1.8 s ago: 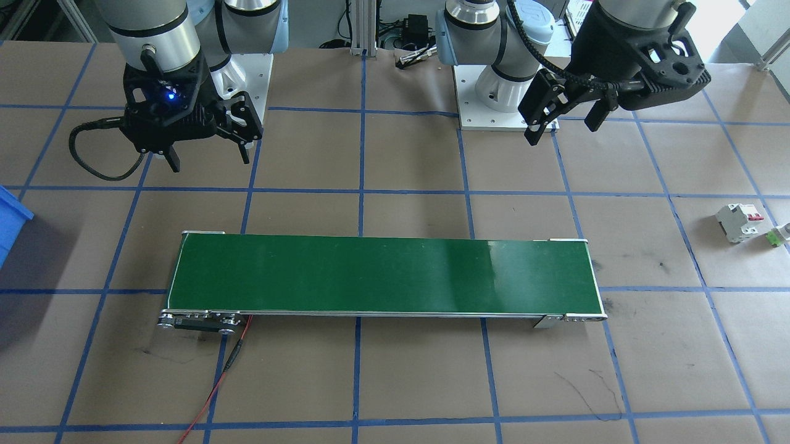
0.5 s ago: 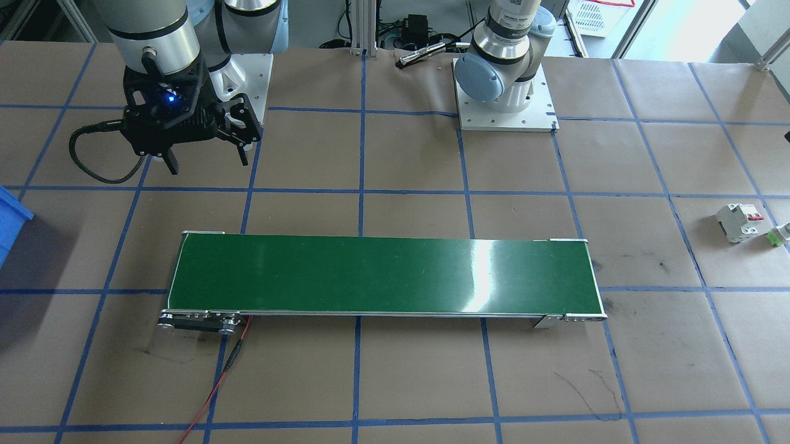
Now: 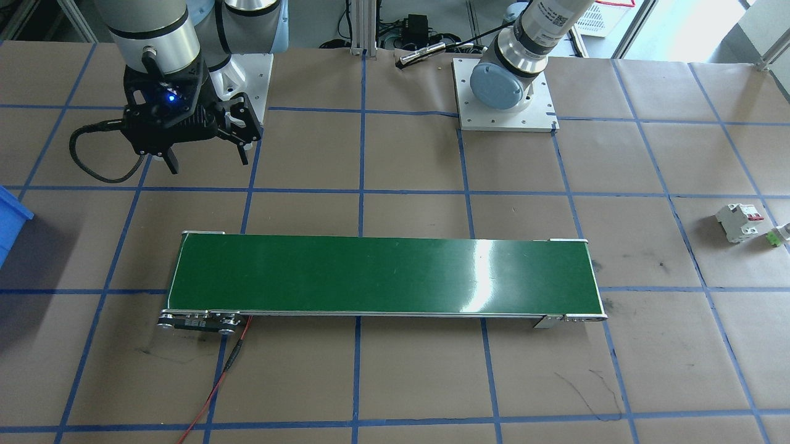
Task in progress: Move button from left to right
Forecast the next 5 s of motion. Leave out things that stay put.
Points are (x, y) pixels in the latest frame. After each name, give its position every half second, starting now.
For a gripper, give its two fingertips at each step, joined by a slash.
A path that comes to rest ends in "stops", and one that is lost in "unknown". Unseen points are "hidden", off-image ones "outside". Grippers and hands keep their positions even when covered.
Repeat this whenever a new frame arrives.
green and white push button: (779, 236) (779, 236) (779, 236) (779, 236) (779, 236) (779, 236) (779, 236) (779, 236) (780, 236) (782, 233) (785, 218)

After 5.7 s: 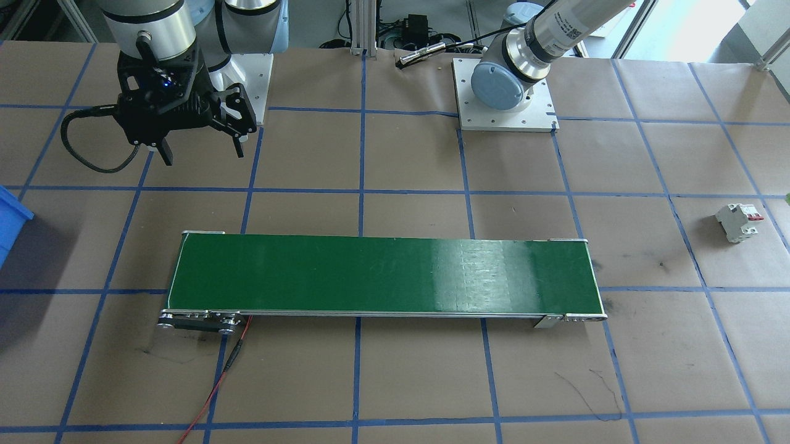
green and white push button: (789, 197) (789, 203) (737, 211) (662, 221) (608, 231) (581, 242) (573, 254) (560, 256) (547, 256) (521, 257) (488, 257)
left gripper: (169, 164)/(241, 157) (169, 165)/(241, 157) (170, 164)/(241, 157) (171, 165)/(241, 157) (172, 168)/(242, 159) (174, 170)/(243, 161) (175, 171)/(244, 163) (176, 174)/(244, 165) (177, 177)/(244, 168) (184, 198)/(248, 189) (193, 231)/(255, 220)
right gripper: outside outside (683, 208)/(697, 220) (655, 213)/(668, 226) (603, 221)/(613, 237) (576, 232)/(585, 248) (568, 245)/(576, 260) (567, 240)/(574, 266) (567, 231)/(573, 272) (571, 223)/(588, 253) (578, 216)/(611, 220)

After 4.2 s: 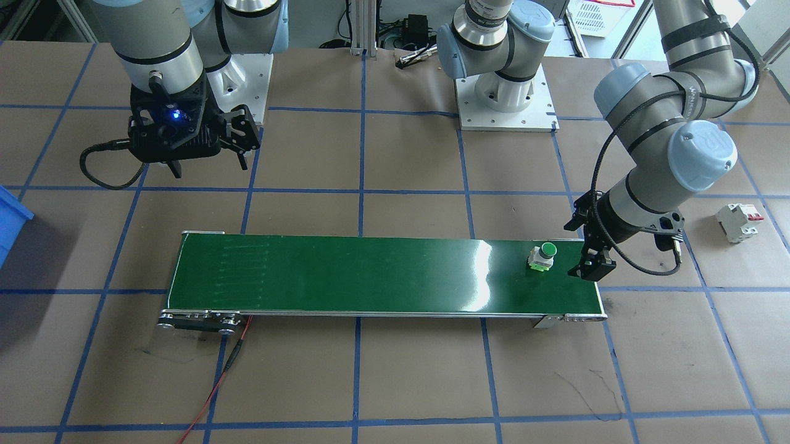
green and white push button: (542, 257) (509, 257) (476, 257) (443, 256) (414, 255) (385, 254) (353, 254) (318, 254) (284, 254) (250, 256) (215, 258)
left gripper: (178, 178)/(244, 169) (187, 210)/(251, 200) (196, 243)/(257, 231) (205, 274)/(263, 260) (206, 272)/(264, 260) (207, 270)/(266, 259) (217, 270)/(274, 259) (233, 271)/(288, 259) (250, 272)/(301, 259) (227, 270)/(268, 259) (199, 267)/(230, 258)
right gripper: (567, 228)/(573, 274) (573, 221)/(596, 241) (580, 213)/(620, 208) (587, 205)/(642, 176) (593, 190)/(650, 159) (600, 174)/(658, 142) (602, 167)/(662, 135) (602, 166)/(662, 135) stops

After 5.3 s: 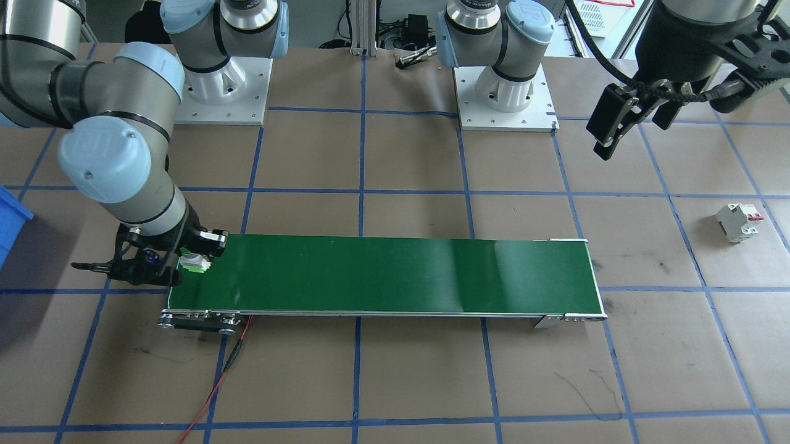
green and white push button: (195, 259) (86, 224) (7, 199) hidden hidden hidden hidden hidden hidden hidden hidden
left gripper: (183, 265)/(207, 258) (77, 226)/(98, 221) (1, 199)/(20, 195) outside outside outside outside outside outside outside (0, 94)/(65, 86)

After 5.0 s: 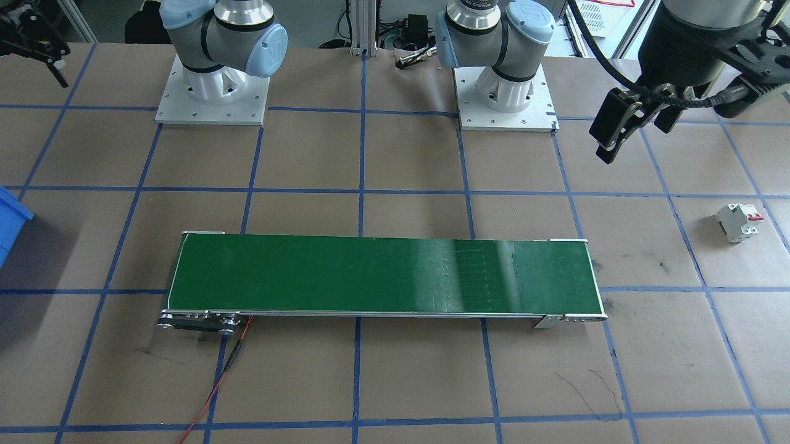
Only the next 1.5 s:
left gripper: (0, 94)/(65, 86) (58, 100)/(127, 92) (116, 106)/(189, 98) (157, 110)/(232, 102)

